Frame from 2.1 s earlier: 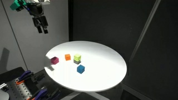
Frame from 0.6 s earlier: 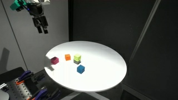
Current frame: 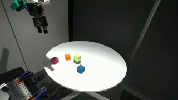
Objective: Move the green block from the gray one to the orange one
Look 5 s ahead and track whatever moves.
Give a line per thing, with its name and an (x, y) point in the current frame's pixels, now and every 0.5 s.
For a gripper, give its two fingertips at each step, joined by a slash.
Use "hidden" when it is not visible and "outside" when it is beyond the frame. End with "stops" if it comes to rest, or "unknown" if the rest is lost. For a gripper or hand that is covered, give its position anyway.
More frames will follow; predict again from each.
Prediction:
gripper: (46, 34)/(41, 33) (46, 34)/(41, 34) (52, 33)/(47, 32) (59, 34)/(55, 31) (66, 37)/(62, 34) (74, 40)/(67, 37) (82, 43)/(75, 40) (84, 47)/(78, 44) (84, 50)/(77, 47) (82, 51)/(76, 48) (81, 52)/(75, 49)

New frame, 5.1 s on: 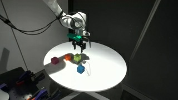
green block: (77, 57) (77, 57) (77, 57) (77, 57) (77, 57) (77, 57) (77, 57) (78, 57) (78, 56) (79, 51) (76, 47)
gripper: (81, 52)/(75, 49) (81, 53)/(75, 50) (82, 53)/(75, 50) (82, 54)/(75, 51) (82, 55)/(76, 52) (82, 56)/(76, 53) (82, 57)/(76, 55) (81, 59)/(76, 57) (81, 58)/(77, 56) (81, 52)/(78, 51) (78, 47)/(75, 46)

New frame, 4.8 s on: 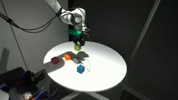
green block: (78, 47) (73, 46) (70, 48) (70, 49) (70, 50) (70, 50) (69, 49) (68, 49) (68, 49) (67, 50) (67, 51)
gripper: (80, 49)/(77, 47) (75, 47)/(71, 46) (73, 48)/(69, 48) (72, 50)/(68, 50) (72, 50)/(68, 50) (72, 50)/(68, 49) (72, 48)/(68, 48) (70, 49)/(66, 49) (70, 50)/(66, 50) (69, 50)/(65, 50) (69, 51)/(65, 51)

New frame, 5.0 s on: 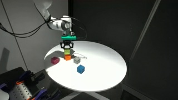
gripper: (69, 51)/(65, 51) (69, 52)/(65, 52) (70, 52)/(66, 53) (70, 53)/(66, 53) (72, 52)/(64, 52) (72, 51)/(65, 51) (72, 48)/(64, 48) (70, 46)/(62, 45) (67, 43)/(59, 41) (62, 41)/(55, 39) (60, 37)/(53, 35)

